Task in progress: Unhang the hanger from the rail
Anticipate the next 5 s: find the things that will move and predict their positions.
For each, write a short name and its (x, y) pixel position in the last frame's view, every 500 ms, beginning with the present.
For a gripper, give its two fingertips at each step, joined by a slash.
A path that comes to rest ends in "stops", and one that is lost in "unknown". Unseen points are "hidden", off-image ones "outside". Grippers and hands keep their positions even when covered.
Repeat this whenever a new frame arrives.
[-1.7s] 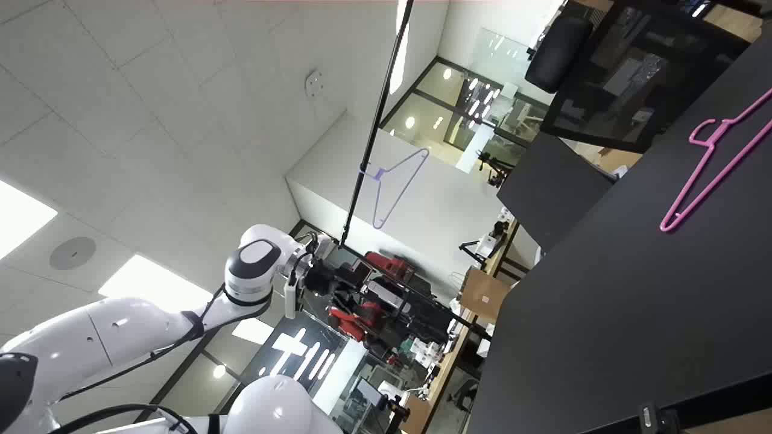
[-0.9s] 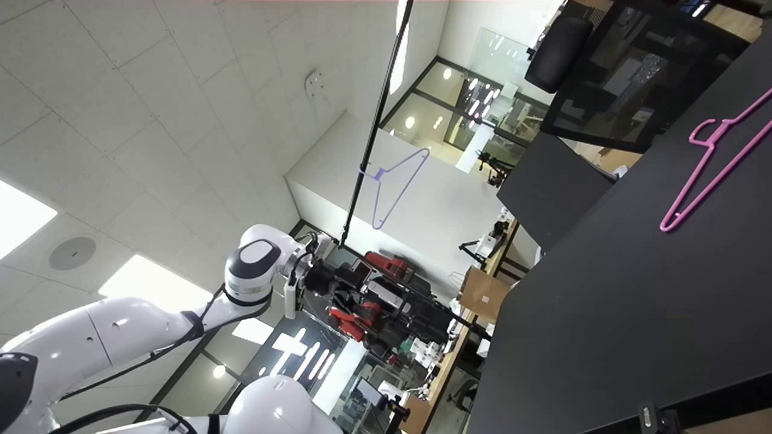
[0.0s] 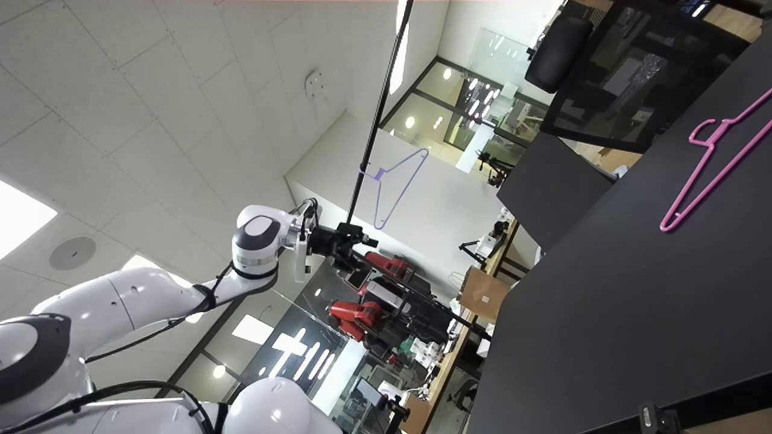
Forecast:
gripper: (377, 244)/(371, 267) (374, 208)/(368, 230) (369, 196)/(363, 218) (369, 196)/(363, 218) (383, 193)/(378, 215) (397, 178)/(393, 201) (381, 164)/(382, 187) (374, 160)/(377, 182) (375, 160)/(375, 180) (380, 165)/(380, 178) (382, 173)/(381, 175)

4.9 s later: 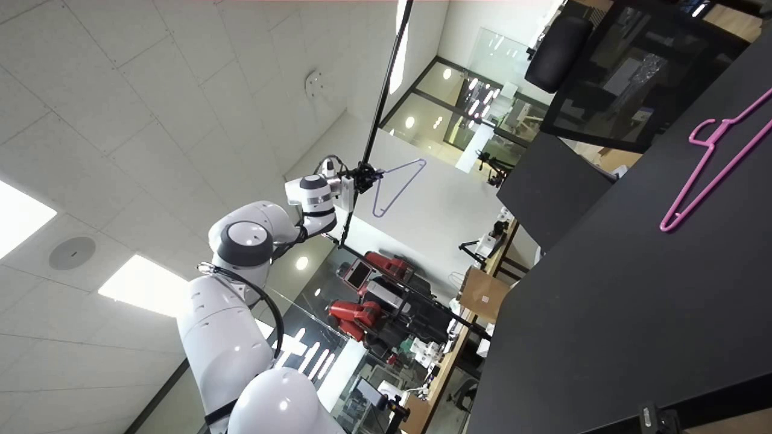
purple plastic hanger: (393, 184) (392, 185) (390, 185) (386, 184) (382, 184) (377, 186) (383, 187) (420, 180) (489, 169) (529, 163) (537, 165)
gripper: (382, 170)/(381, 175) (381, 175)/(381, 176) (380, 174)/(379, 176) (376, 173)/(376, 175) (371, 172)/(371, 174) (368, 176)/(368, 177) (371, 177)/(371, 178) (404, 161)/(404, 163) (472, 143)/(472, 145) (520, 151)/(521, 153) (519, 150)/(519, 152)

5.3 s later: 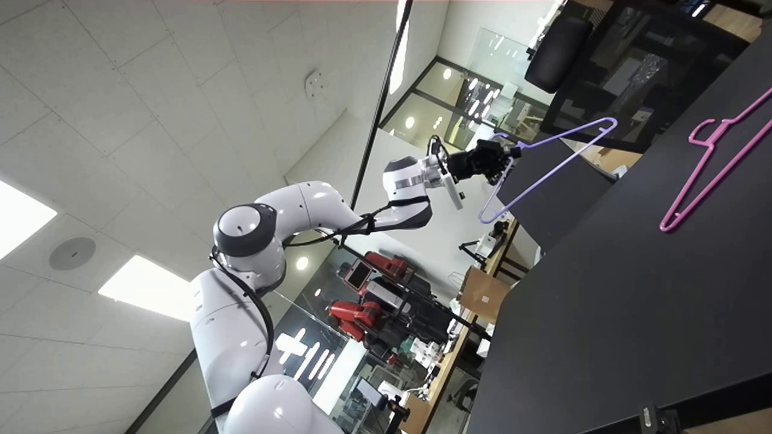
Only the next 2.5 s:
purple plastic hanger: (540, 165) (585, 189) (605, 196) (616, 201) (623, 208) (633, 214)
gripper: (520, 150)/(520, 152) (563, 168)/(563, 170) (584, 184)/(583, 185) (589, 191)/(588, 192) (595, 202)/(593, 209) (565, 193)/(552, 210)

